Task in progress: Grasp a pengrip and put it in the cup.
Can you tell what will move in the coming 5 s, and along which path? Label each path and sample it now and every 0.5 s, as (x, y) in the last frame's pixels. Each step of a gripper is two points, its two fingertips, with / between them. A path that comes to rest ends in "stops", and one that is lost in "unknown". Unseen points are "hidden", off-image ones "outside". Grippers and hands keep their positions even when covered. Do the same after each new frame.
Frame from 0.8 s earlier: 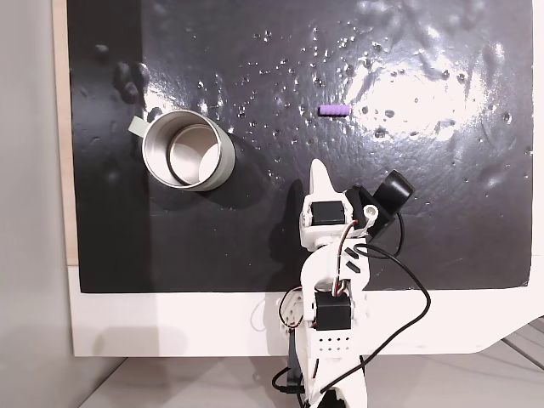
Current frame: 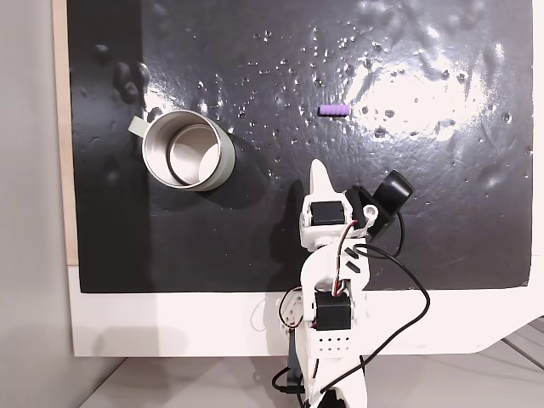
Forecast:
purple pen grip: (334, 110) (334, 110) (334, 110) (334, 110) (334, 110) (334, 110) (334, 110) (335, 104) (335, 99) hidden hidden
gripper: (326, 164)/(326, 164) (336, 160)/(336, 160) (357, 126)/(359, 110) (359, 111)/(367, 75) (346, 115)/(351, 83) (343, 116)/(347, 86) (340, 122)/(341, 117) (340, 116)/(340, 115) (347, 104)/(347, 103) (243, 119)/(243, 118) (180, 153)/(179, 152)

